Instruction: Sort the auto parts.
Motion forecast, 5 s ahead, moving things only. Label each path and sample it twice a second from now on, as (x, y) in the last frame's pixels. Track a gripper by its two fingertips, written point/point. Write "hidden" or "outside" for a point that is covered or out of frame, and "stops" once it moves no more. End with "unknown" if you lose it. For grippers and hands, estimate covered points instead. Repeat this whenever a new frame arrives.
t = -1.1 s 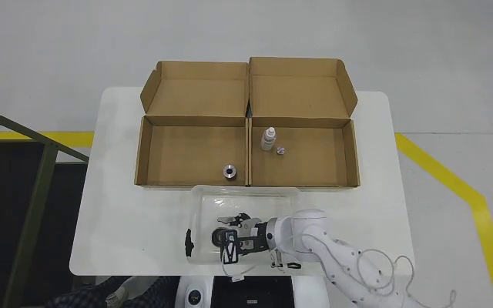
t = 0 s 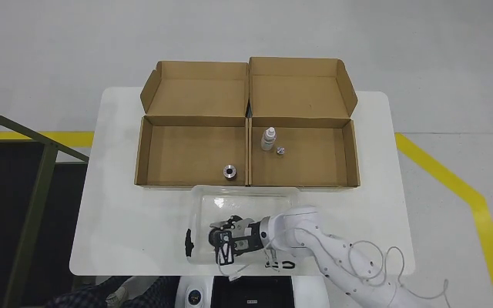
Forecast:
black metal sleeve: (218, 237) (220, 227) (229, 209) (240, 195) (245, 188) (242, 177) (233, 161) (227, 145) (229, 148) (230, 150) hidden
robot's right gripper: (215, 248)/(213, 224) (216, 239)/(216, 213) (222, 220)/(225, 193) (233, 206)/(237, 179) (238, 198)/(244, 171) (236, 195)/(241, 167) (223, 171)/(231, 147) (218, 153)/(228, 132) (220, 152)/(230, 133) (220, 154)/(229, 135) (219, 157)/(229, 137)

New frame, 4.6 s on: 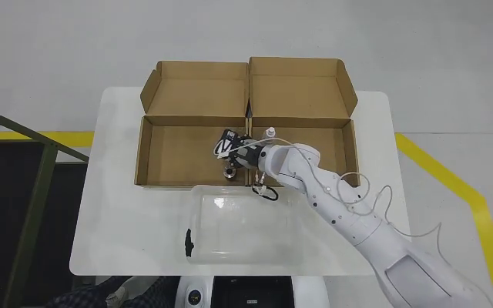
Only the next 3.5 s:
robot's right gripper: (219, 155)/(228, 136) (219, 160)/(231, 135) (208, 163)/(222, 128) (226, 167)/(250, 118) (282, 162)/(321, 115) (317, 173)/(362, 134) (340, 188)/(388, 156) (346, 190)/(395, 161)

